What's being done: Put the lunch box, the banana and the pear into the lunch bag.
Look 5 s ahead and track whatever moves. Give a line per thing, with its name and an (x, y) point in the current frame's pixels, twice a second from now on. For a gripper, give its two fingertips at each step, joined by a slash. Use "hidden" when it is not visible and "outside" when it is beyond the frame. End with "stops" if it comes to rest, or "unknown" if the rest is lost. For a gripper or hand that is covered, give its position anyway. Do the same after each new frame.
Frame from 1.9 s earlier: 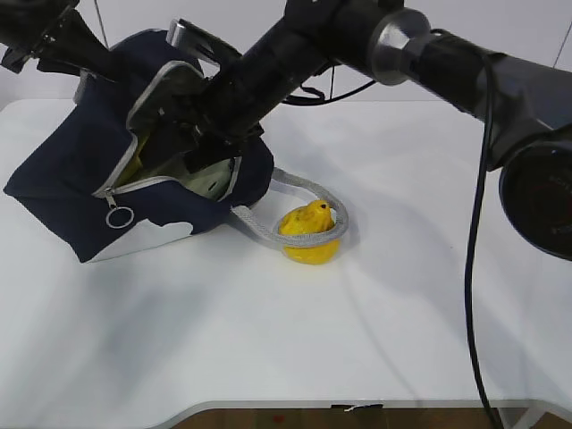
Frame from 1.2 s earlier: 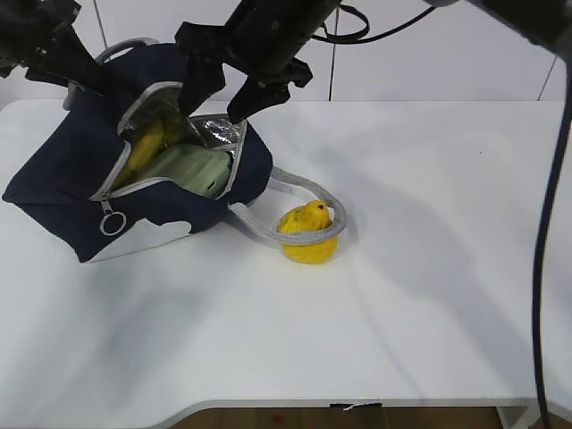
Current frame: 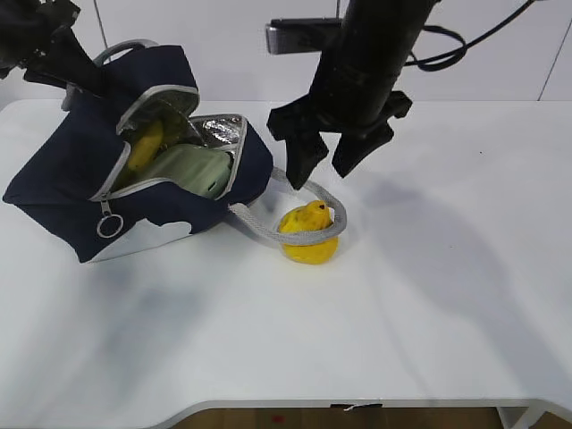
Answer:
yellow pear: (308, 233) (308, 233) (308, 233) (308, 233) (308, 233) (308, 233) (308, 232) (278, 187) (218, 149) (170, 138) (153, 150)
robot's right gripper: (294, 180)/(334, 169) (291, 214)/(326, 204) (293, 208)/(327, 197) (292, 214)/(325, 203) (299, 230)/(331, 218) (302, 217)/(322, 209) (303, 215)/(320, 209) (278, 159)/(295, 154) (223, 115)/(241, 116) (177, 117)/(194, 124) (153, 116)/(189, 135)

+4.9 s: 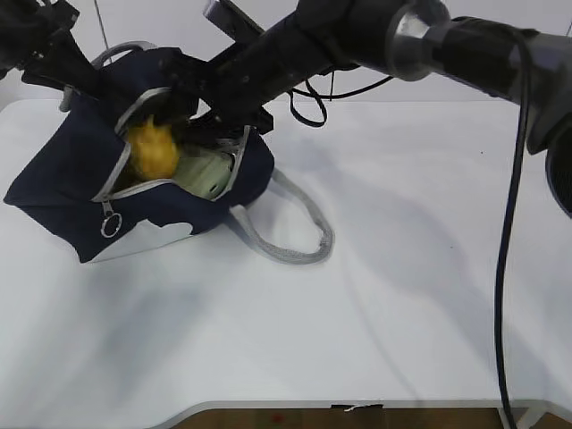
navy lunch bag: (139, 156) (139, 156) (139, 156) (139, 156) (139, 156) (139, 157) (135, 153) (180, 146) (249, 139) (287, 138) (287, 148)
robot's left gripper: (120, 90)/(120, 90) (120, 90)/(120, 90) (120, 90)/(120, 90) (120, 90)/(120, 90) (120, 90)/(120, 90) (119, 90)/(120, 90) (121, 88)/(122, 88) (144, 65)/(144, 65) (222, 60)/(222, 60) (267, 66)/(267, 65) (264, 83)/(265, 82)
robot's right gripper: (159, 120)/(187, 134) (158, 112)/(197, 128) (230, 146)/(270, 151) (231, 166)/(271, 176) (233, 188)/(266, 197) (250, 198)/(259, 200) (251, 173)/(253, 174) (275, 114)/(277, 114) (311, 79)/(314, 78) (350, 49)/(352, 48) (344, 70)/(346, 69)

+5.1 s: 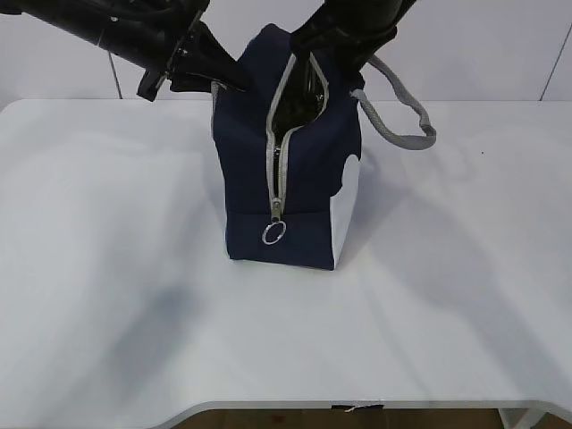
robot's left gripper: (263, 85)/(266, 81) (245, 94)/(257, 77) (222, 73)/(241, 44) (140, 38)/(165, 27) (91, 11)/(118, 7) (73, 36)/(100, 35) (75, 36)/(101, 34) (80, 35)/(106, 31) stops
robot's right gripper: (344, 70)/(347, 68) (331, 72)/(360, 58) (331, 16)/(368, 5) outside (374, 93)/(413, 85) (391, 106)/(428, 93) (378, 149)/(412, 132) (345, 208)/(372, 188) (301, 269)/(324, 248) (282, 265)/(304, 247) (272, 251)/(294, 234)

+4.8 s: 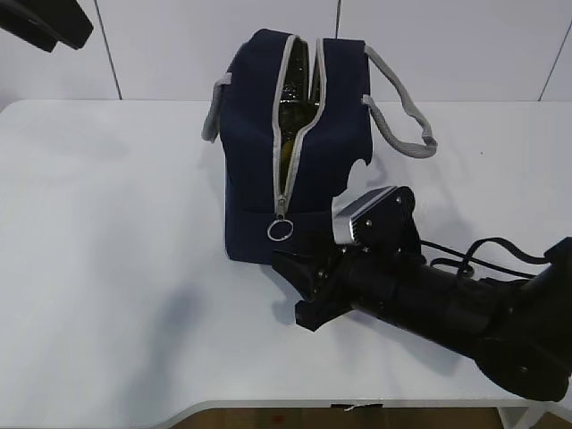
robot's right gripper: (276, 261)/(298, 244) (265, 238)/(287, 222) (270, 239)/(293, 224) (262, 240)/(284, 224) (266, 237)/(284, 224) (271, 233)/(285, 223) (277, 228)/(283, 224) (280, 231)/(281, 231) (287, 230)/(288, 230) (298, 197)/(298, 197) (296, 188)/(296, 188)

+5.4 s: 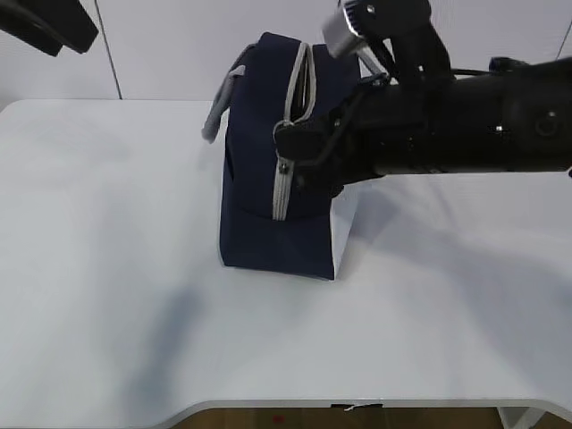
navy lunch bag: (290, 157) (288, 157) (284, 155) (282, 155) (283, 154) (282, 154) (271, 162) (259, 171) (253, 176) (251, 179) (248, 181)
robot's left gripper: (88, 40)/(113, 36) (90, 128)/(115, 126) (115, 182)/(138, 183) (171, 157)/(196, 160) (232, 159)/(258, 171) (251, 168)/(252, 169) (245, 182)/(245, 182) (207, 189)/(207, 189) (200, 203)/(200, 203) (198, 209)/(198, 209) (194, 211)/(194, 211)
robot's right gripper: (280, 143)/(280, 143) (275, 95)/(276, 95) (268, 78)/(269, 78) (269, 76)/(269, 76) (269, 76)/(269, 75) (267, 65)/(268, 64) (282, 51)/(282, 50) (264, 21)/(265, 21) (288, 31)/(289, 31) (318, 8)/(318, 8) (317, 32)/(317, 32)

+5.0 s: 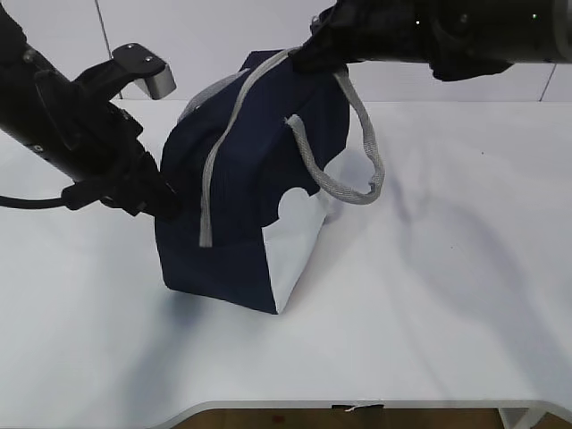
navy lunch bag: (248, 181) (247, 183) (242, 183) (239, 184) (238, 184) (240, 185) (245, 188) (229, 194) (214, 196) (204, 198) (201, 198)
robot's left gripper: (194, 211)/(194, 211) (195, 213)/(196, 214) (172, 120)/(194, 130) (188, 60)/(227, 59) (208, 81)/(247, 76) (231, 79)/(268, 74) (253, 105)/(286, 103) (246, 128)/(249, 129) (236, 118)/(236, 118) (221, 120)/(221, 120) (214, 112)/(214, 112)
robot's right gripper: (317, 32)/(318, 32) (314, 34)/(314, 34) (279, 47)/(280, 47) (270, 50)/(270, 50) (267, 51)/(267, 51) (265, 48)/(265, 48) (265, 45)/(265, 45) (271, 40)/(272, 39) (287, 30)/(287, 30) (294, 64)/(294, 64) (299, 99)/(300, 99)

